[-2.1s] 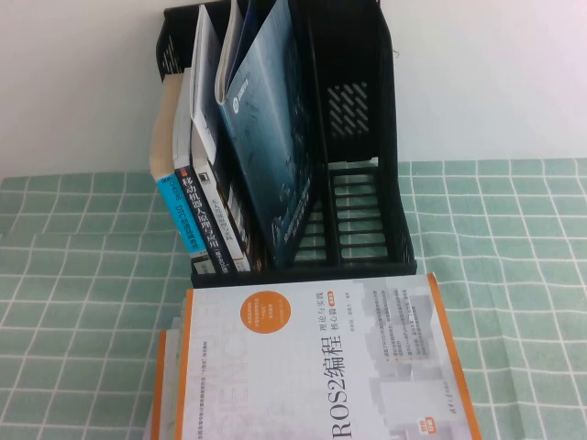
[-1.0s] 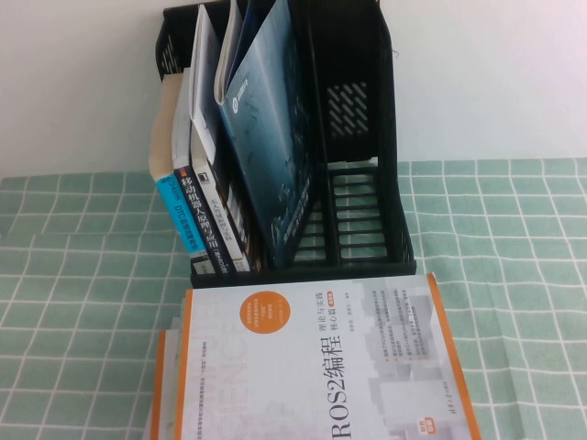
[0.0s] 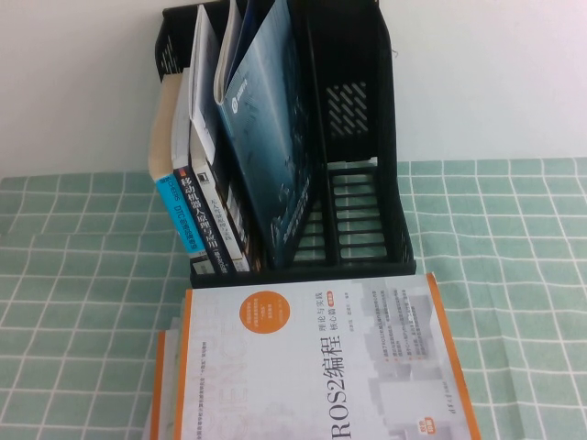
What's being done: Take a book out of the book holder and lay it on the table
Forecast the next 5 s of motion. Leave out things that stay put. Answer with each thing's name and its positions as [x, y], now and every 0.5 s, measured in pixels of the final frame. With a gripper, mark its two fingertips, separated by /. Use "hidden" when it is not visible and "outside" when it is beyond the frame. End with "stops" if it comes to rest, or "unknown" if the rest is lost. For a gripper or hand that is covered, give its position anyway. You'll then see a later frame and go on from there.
blue robot brochure: [269, 130] [269, 130] [269, 130] [269, 130] [269, 130] [269, 130] [269, 130] [273, 127] [273, 91] [317, 49] [334, 105]
robot's left gripper: outside [40, 297]/[40, 297] [191, 153]/[191, 153] [218, 124]/[218, 124] [216, 127]/[216, 127] [211, 118]/[211, 118] [210, 116]/[211, 116] [212, 117]/[212, 117] [213, 102]/[213, 102] outside outside
robot's right gripper: outside outside outside outside outside [350, 168]/[354, 163] [246, 182]/[281, 150] [244, 177]/[273, 158] [263, 153]/[265, 152] outside outside

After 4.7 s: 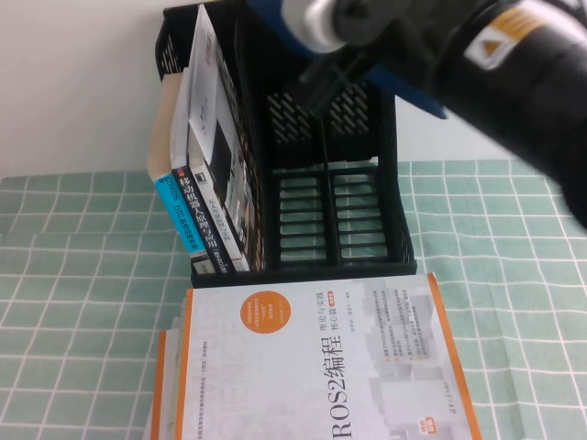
blue robot brochure: [347, 35] [325, 152] [311, 249] [319, 279] [326, 338] [335, 358] stops
robot's left gripper: outside [56, 125]/[56, 125] [82, 237]/[82, 237] [143, 241]/[143, 241] [146, 228]/[146, 228] [164, 195]/[164, 195] [163, 167]/[164, 167] [71, 205]/[71, 205] [30, 336]/[30, 336] [46, 359]/[46, 359] [48, 364]/[48, 364]
robot's right gripper: outside [361, 128]/[362, 124] [346, 236]/[346, 233] [324, 271]/[324, 268] [300, 406]/[299, 401] outside/[305, 437] [360, 204]/[360, 200] outside outside outside outside

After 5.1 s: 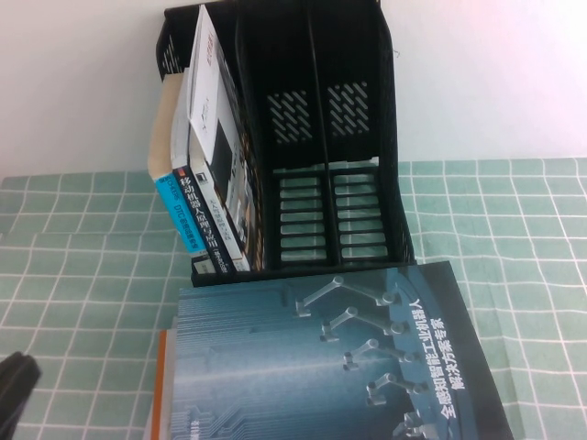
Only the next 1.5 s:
robot's left gripper: [35, 366]/[35, 366] outside stops

